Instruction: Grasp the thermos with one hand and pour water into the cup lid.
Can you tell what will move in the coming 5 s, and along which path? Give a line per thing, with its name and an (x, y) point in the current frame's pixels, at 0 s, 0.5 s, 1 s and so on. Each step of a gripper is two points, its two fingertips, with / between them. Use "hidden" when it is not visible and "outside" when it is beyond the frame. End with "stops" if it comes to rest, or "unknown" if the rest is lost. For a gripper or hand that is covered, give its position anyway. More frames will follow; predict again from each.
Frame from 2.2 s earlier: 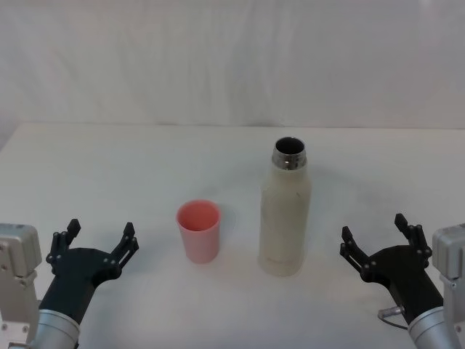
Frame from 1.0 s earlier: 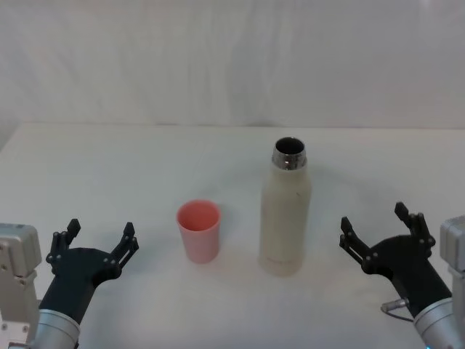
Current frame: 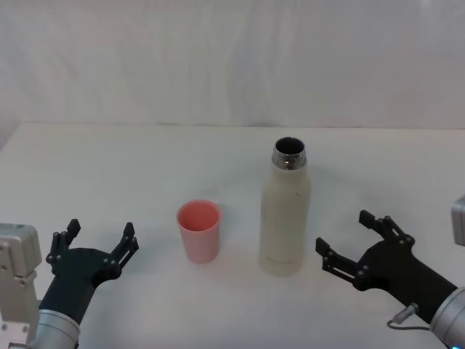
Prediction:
cream thermos with steel neck: (285, 209) (285, 209) (285, 209) (283, 209) (279, 209) (278, 209) (281, 208) (282, 208) (288, 203) (295, 196) (302, 189)
robot's right gripper: (320, 241)/(362, 218) (294, 242)/(335, 218) (281, 235)/(320, 213) (273, 227)/(313, 206) (264, 220)/(304, 200) (262, 216)/(301, 197) (261, 210)/(300, 190) (256, 209)/(296, 190) (258, 206)/(296, 189) (258, 206)/(296, 189) (273, 192)/(314, 172)

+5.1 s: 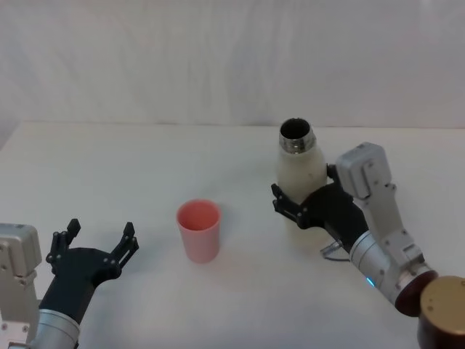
cream thermos with steel neck: (304, 188) (298, 182) (292, 177) (282, 177) (279, 179) (275, 180) (278, 181) (279, 180) (276, 177) (274, 176) (272, 174)
robot's right gripper: (276, 187)/(317, 165) (275, 178)/(312, 146) (265, 187)/(294, 151) (260, 193)/(282, 155) (259, 195)/(276, 156) (257, 198)/(270, 158) (261, 199)/(271, 160) (263, 198)/(271, 159) (261, 195)/(267, 157) (258, 194)/(262, 156) (257, 193)/(260, 155)

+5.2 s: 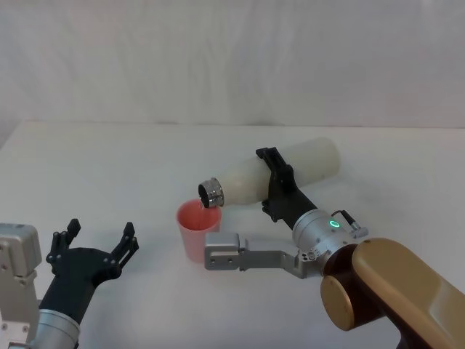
cream thermos with steel neck: (272, 174) (272, 173) (272, 172) (272, 172) (272, 172) (283, 169) (301, 166) (321, 166) (306, 180) (285, 190) (279, 195)
robot's right gripper: (258, 193)/(260, 155) (258, 192)/(261, 154) (258, 191)/(261, 153) (257, 191)/(260, 153) (258, 191)/(262, 153) (259, 191)/(266, 151) (273, 181)/(294, 141) (298, 179)/(331, 143) (280, 183)/(317, 152) (259, 194)/(296, 172) (255, 197)/(290, 179)

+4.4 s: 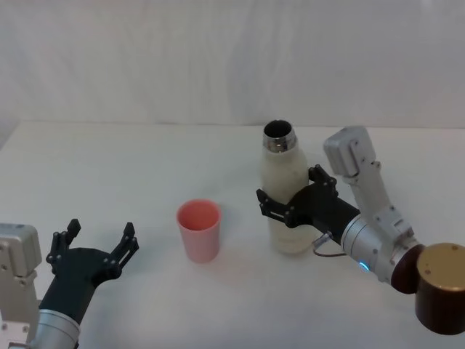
cream thermos with steel neck: (286, 189) (279, 195) stops
robot's right gripper: (261, 193)/(298, 170) (255, 197)/(291, 179) (254, 196)/(290, 178) (254, 196)/(290, 179) (254, 198)/(292, 180) (255, 198)/(293, 179) (264, 199)/(302, 182) (266, 207)/(305, 189) (289, 228)/(330, 210) (296, 244)/(337, 224) (296, 243)/(337, 224)

